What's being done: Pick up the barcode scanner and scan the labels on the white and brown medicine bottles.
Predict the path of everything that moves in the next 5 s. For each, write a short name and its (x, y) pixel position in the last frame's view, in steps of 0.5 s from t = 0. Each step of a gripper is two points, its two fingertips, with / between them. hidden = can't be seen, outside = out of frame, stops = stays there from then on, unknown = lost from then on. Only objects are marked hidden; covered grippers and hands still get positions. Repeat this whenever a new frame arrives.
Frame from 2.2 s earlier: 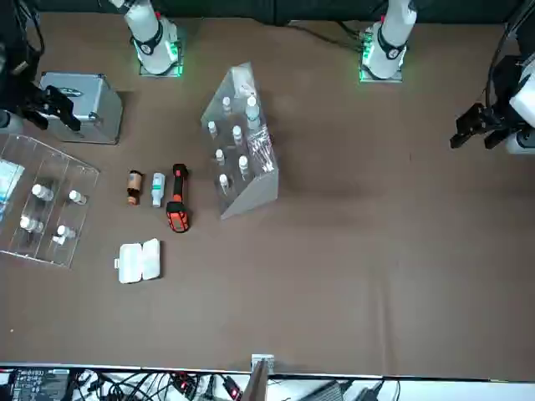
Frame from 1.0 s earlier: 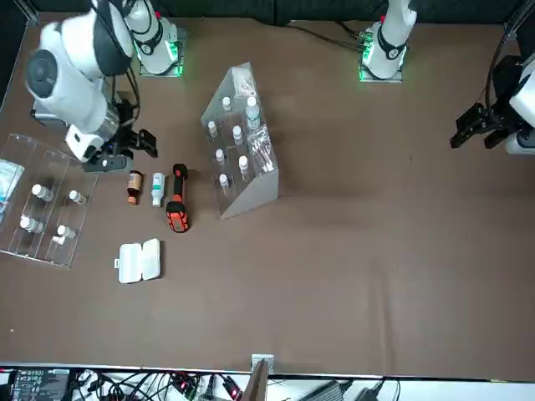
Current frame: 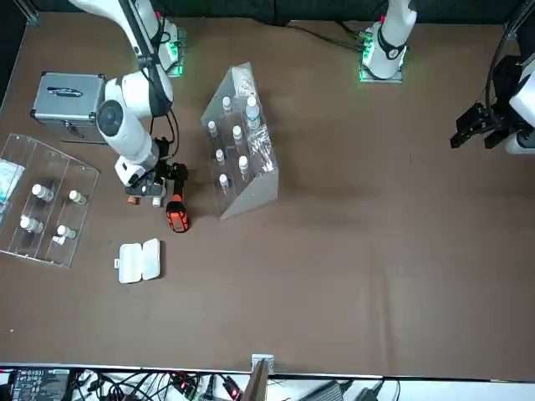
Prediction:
orange and black barcode scanner: (178, 200) (178, 200) (178, 200) (178, 200) (176, 200) (172, 198) (162, 178) (155, 163) (150, 153) stops
left gripper: (184, 180)/(164, 182) (186, 189)/(166, 190) (187, 192)/(169, 193) (186, 194)/(172, 194) (183, 194)/(173, 194) (180, 190)/(169, 190) (170, 170)/(159, 170) (162, 158)/(150, 157) (156, 149)/(145, 148) stops

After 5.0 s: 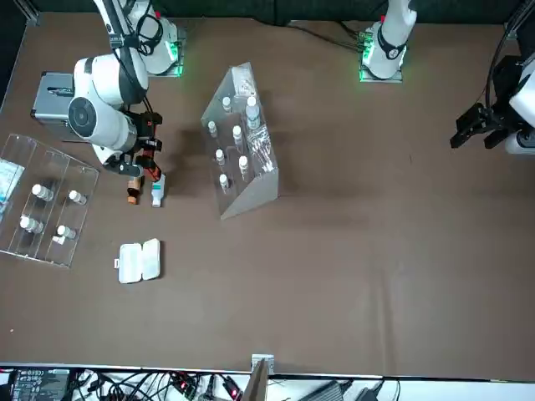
orange and black barcode scanner: (150, 151) (144, 152) (137, 153) (126, 153) (119, 155) (119, 156) (122, 159) (140, 167) (157, 176) (164, 181) (170, 186)
left gripper: (157, 148)/(145, 147) (150, 148)/(138, 147) (143, 149)/(131, 148) (133, 149)/(120, 148) (126, 150)/(113, 150) (126, 152)/(113, 151) (129, 154)/(117, 153) (146, 161)/(134, 161) (164, 169)/(152, 168) (171, 174)/(159, 173) (177, 179)/(166, 178)

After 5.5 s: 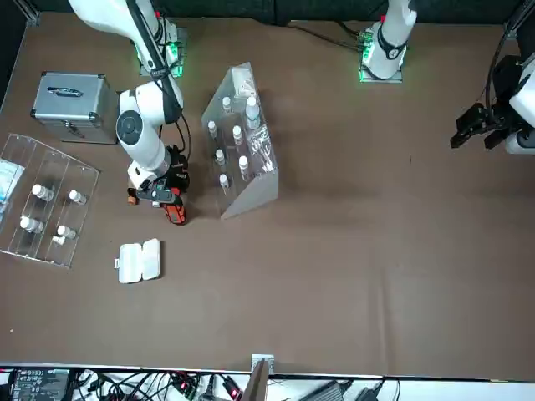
left gripper: (184, 184)/(173, 184) (186, 184)/(176, 184) (186, 184)/(176, 184) (186, 184)/(176, 184) (191, 186)/(173, 185) (190, 190)/(170, 189) (171, 193)/(149, 192) (147, 188)/(121, 189) (118, 179)/(87, 180) (87, 162)/(54, 164) (71, 142)/(37, 143)

